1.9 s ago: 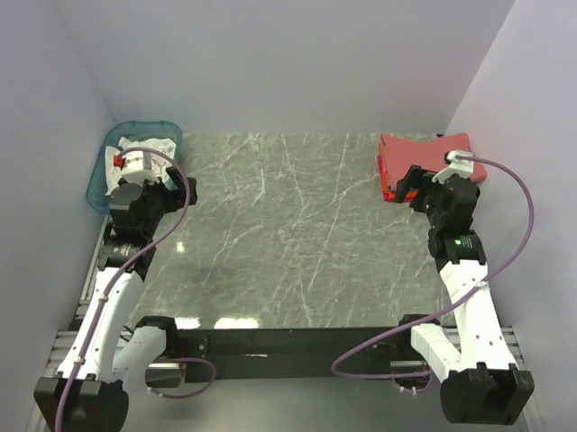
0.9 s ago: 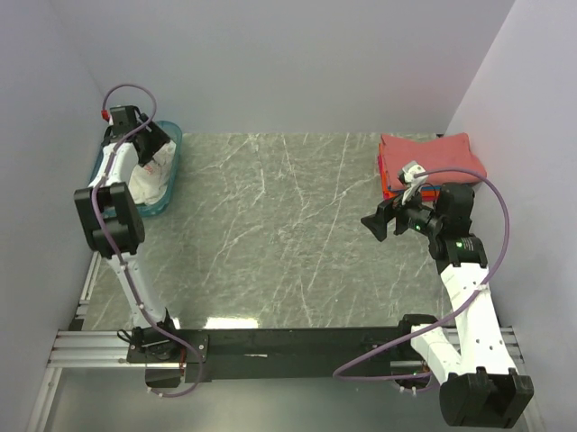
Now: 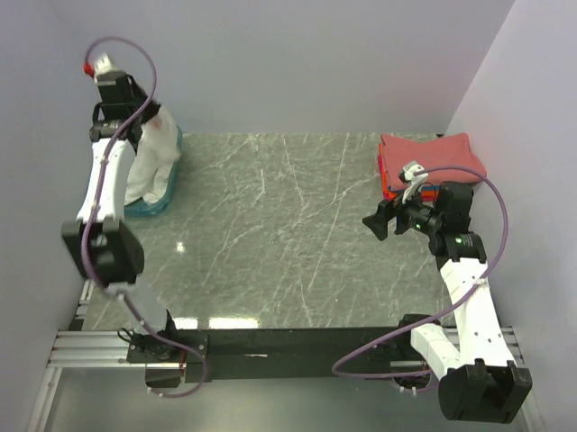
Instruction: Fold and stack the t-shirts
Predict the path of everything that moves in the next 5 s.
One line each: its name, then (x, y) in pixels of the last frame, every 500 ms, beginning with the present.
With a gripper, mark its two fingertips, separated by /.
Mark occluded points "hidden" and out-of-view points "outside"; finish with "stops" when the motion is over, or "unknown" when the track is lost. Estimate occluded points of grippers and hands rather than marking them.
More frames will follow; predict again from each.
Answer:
white t-shirt with red print: (146, 155) (229, 89) (263, 197) (275, 235) (275, 235) (275, 235) (275, 235) (275, 235) (275, 235) (276, 235) (293, 242)
robot's left gripper: (156, 101)/(156, 101) (174, 2)/(174, 2) (281, 173)/(281, 173) (278, 210)/(291, 213) (226, 186)/(258, 191) (212, 204)/(243, 210) (197, 205)/(230, 209) (194, 204)/(227, 207) (194, 204)/(227, 207) (193, 205)/(226, 207) (233, 214)/(261, 217)
robot's right gripper: (364, 218)/(386, 204) (369, 216)/(392, 201) (374, 214)/(398, 199) (373, 214)/(397, 200) (367, 222)/(387, 205) (347, 236)/(362, 218) (316, 275)/(322, 250) (313, 297)/(313, 272) (314, 297)/(313, 280) (321, 288)/(321, 288) (375, 284)/(375, 284)

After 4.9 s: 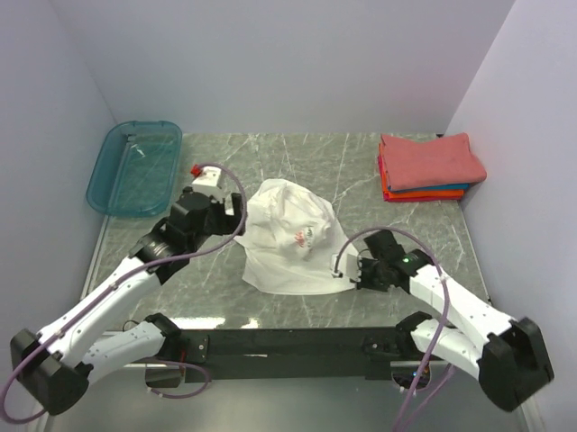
white t-shirt with red print: (292, 241) (298, 247) (299, 247) (298, 239) (306, 208) (297, 210) (297, 213) (294, 222) (291, 229) (295, 229) (299, 229)
robot's left gripper: (216, 208)/(246, 213) (273, 241)/(292, 238) (296, 229)/(298, 228) (299, 175)/(299, 175) (277, 111)/(277, 111) (257, 102)/(257, 102) (267, 119)/(267, 119) (257, 164)/(257, 164) (250, 159)/(250, 159) (245, 160)/(245, 160) (252, 195)/(252, 195)
robot's right gripper: (368, 282)/(368, 282) (378, 288)/(378, 288) (377, 287)/(377, 287) (386, 264)/(386, 264) (409, 229)/(409, 229) (413, 202)/(413, 202) (395, 191)/(395, 191) (346, 206)/(354, 195) (271, 266)/(278, 243) (259, 240)/(259, 240) (330, 163)/(330, 163)

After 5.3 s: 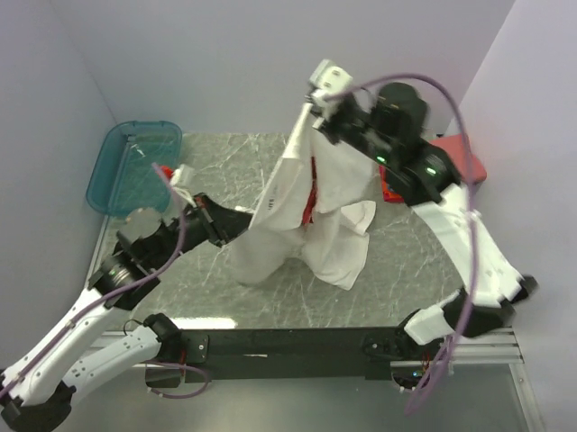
white t-shirt with red print: (307, 207) (273, 236) (266, 250) (266, 250) (269, 243) (274, 230) (276, 226) (277, 228) (283, 233) (288, 238) (289, 237)
robot's left gripper: (259, 216)/(259, 216) (198, 232)/(213, 210) (235, 246)/(254, 237) (253, 273)/(269, 268) (273, 286)/(273, 286) (258, 269)/(276, 270) (253, 250)/(273, 248) (239, 239)/(261, 235) (242, 236)/(266, 234) (238, 244)/(261, 241) (233, 254)/(255, 250)
robot's right gripper: (305, 104)/(305, 104) (246, 173)/(262, 154) (322, 244)/(330, 225) (326, 255)/(329, 250) (333, 175)/(333, 175) (340, 185)/(359, 172) (330, 211)/(343, 207) (334, 212)/(334, 212) (368, 259)/(377, 248) (351, 256)/(359, 246) (356, 256)/(358, 253)

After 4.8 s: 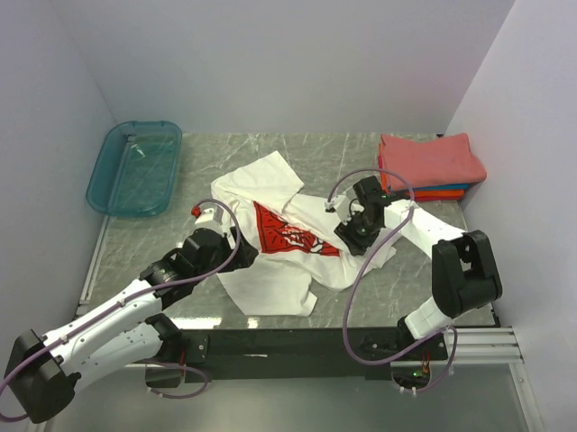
white t-shirt with red print: (288, 238) (291, 236) (294, 233) (294, 233) (294, 233) (294, 233) (294, 230) stops
robot's left gripper: (234, 254)/(256, 251) (232, 253)/(254, 249) (231, 252)/(253, 248) (229, 262)/(250, 254) (266, 296)/(282, 297) (287, 309)/(300, 315) (282, 281)/(282, 281) (267, 215)/(287, 218) (274, 276)/(288, 282) (272, 272)/(284, 277) (270, 269)/(275, 270)
robot's right gripper: (352, 254)/(359, 244) (357, 242)/(357, 242) (345, 162)/(348, 159) (353, 204)/(359, 194) (369, 275)/(368, 264) (376, 270)/(376, 259) (374, 269)/(374, 258) stops

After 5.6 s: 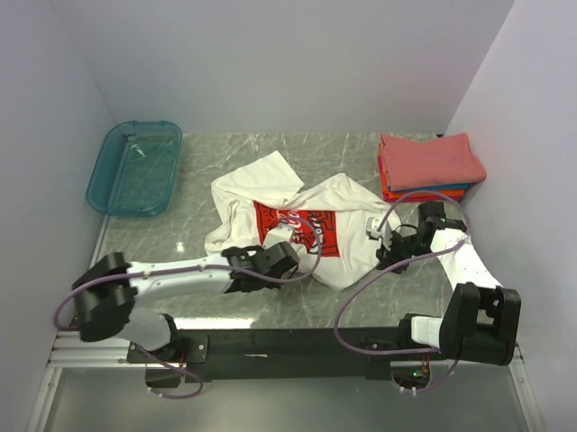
white t-shirt with red print: (296, 227) (292, 238) (290, 240) (290, 240) (287, 241) (284, 241) (287, 242) (294, 243) (302, 248) (305, 255) (307, 261)
robot's left gripper: (274, 275)/(274, 275) (272, 337)/(272, 337) (266, 344)/(266, 344) (257, 338)/(257, 338) (253, 327)/(253, 327) (257, 328)/(257, 328) (257, 328)/(257, 328) (258, 335)/(258, 335) (255, 342)/(255, 342) (247, 354)/(257, 360) (254, 227)/(279, 227)
robot's right gripper: (376, 267)/(378, 257) (386, 259)/(389, 250) (388, 263)/(392, 252) (386, 244)/(386, 244) (342, 194)/(349, 188) (345, 211)/(352, 207) (345, 214)/(345, 214) (409, 249)/(409, 249) (433, 284)/(433, 284) (431, 295)/(439, 291) (400, 247)/(407, 240)

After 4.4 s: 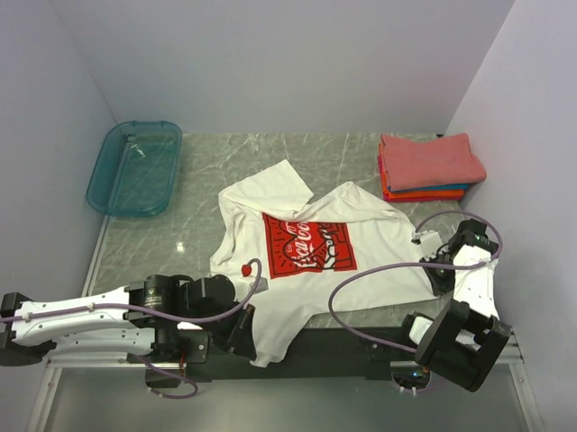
robot's left gripper: (255, 356)/(256, 357) (252, 255)/(278, 258) (274, 152)/(290, 156) (269, 163)/(282, 170) (275, 169)/(277, 170) (255, 188)/(255, 188) (239, 184)/(245, 183) (245, 179)/(252, 178) (249, 179)/(254, 179) (253, 180)/(253, 180) (227, 172)/(227, 172)
robot's right gripper: (435, 294)/(436, 294) (410, 255)/(419, 248) (382, 228)/(389, 222) (383, 225)/(392, 219) (383, 228)/(391, 222) (384, 229)/(392, 223) (384, 230)/(391, 224) (384, 230)/(392, 224) (384, 230)/(392, 224) (384, 230)/(391, 224) (379, 226)/(387, 219)

